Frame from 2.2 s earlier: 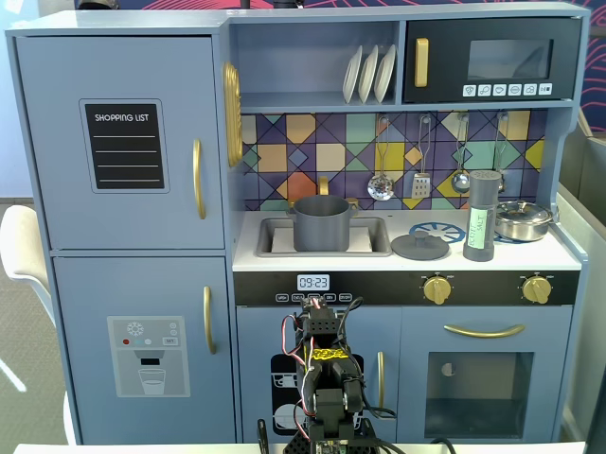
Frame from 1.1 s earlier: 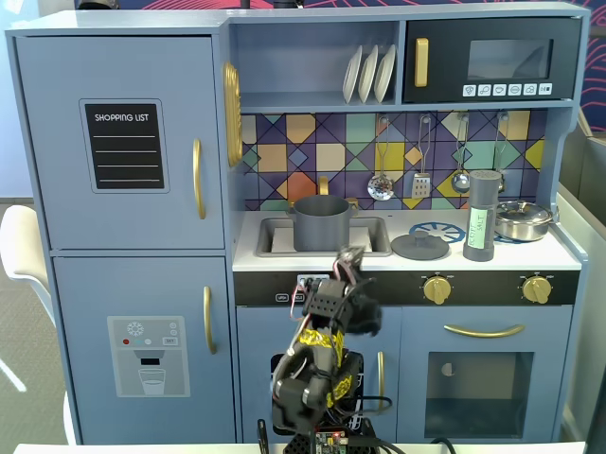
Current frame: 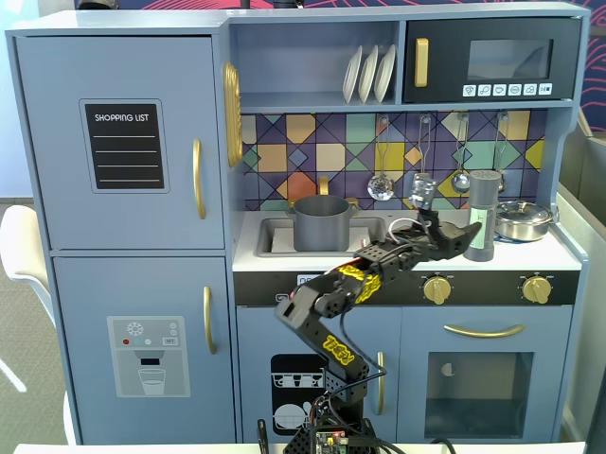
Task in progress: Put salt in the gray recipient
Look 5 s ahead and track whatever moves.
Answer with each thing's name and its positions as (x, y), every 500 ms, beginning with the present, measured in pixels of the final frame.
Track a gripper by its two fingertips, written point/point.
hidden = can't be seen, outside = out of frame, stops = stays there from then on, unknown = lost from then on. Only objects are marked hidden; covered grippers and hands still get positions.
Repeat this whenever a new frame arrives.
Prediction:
gray salt shaker: (482, 216) (482, 216) (483, 214) (458, 191) (389, 153) (319, 155) (300, 148) (301, 156) (297, 151) (293, 144) (292, 143)
black robot gripper: (453, 222)/(481, 223) (466, 218)/(499, 218) (474, 208)/(506, 208) (450, 181)/(477, 189) (385, 138)/(398, 165) (326, 140)/(315, 170) (312, 135)/(291, 162) (313, 145)/(291, 170) (310, 140)/(287, 164) (307, 132)/(283, 157) (306, 131)/(282, 156)

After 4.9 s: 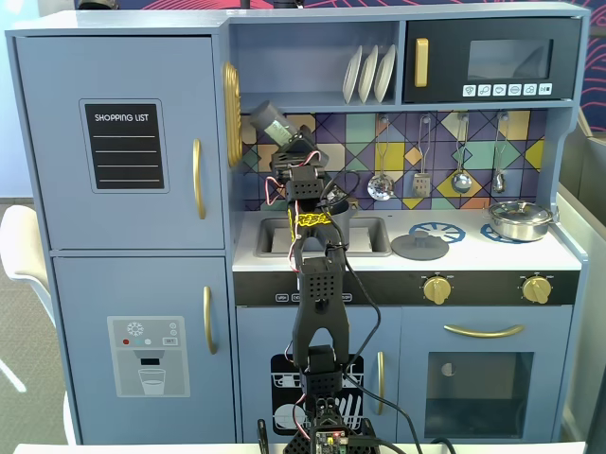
gray salt shaker: (290, 138) (301, 163) (294, 149) (304, 155) (364, 157) (461, 194) (485, 213) stops
black robot gripper: (304, 126)/(280, 151) (314, 151)/(291, 175) (308, 136)/(284, 162) (317, 142)/(296, 168) (367, 142)/(368, 168) (452, 183)/(481, 195) (474, 205)/(507, 206) (474, 208)/(507, 209) (421, 226)/(446, 226) (368, 243)/(386, 244) (315, 261)/(326, 261)

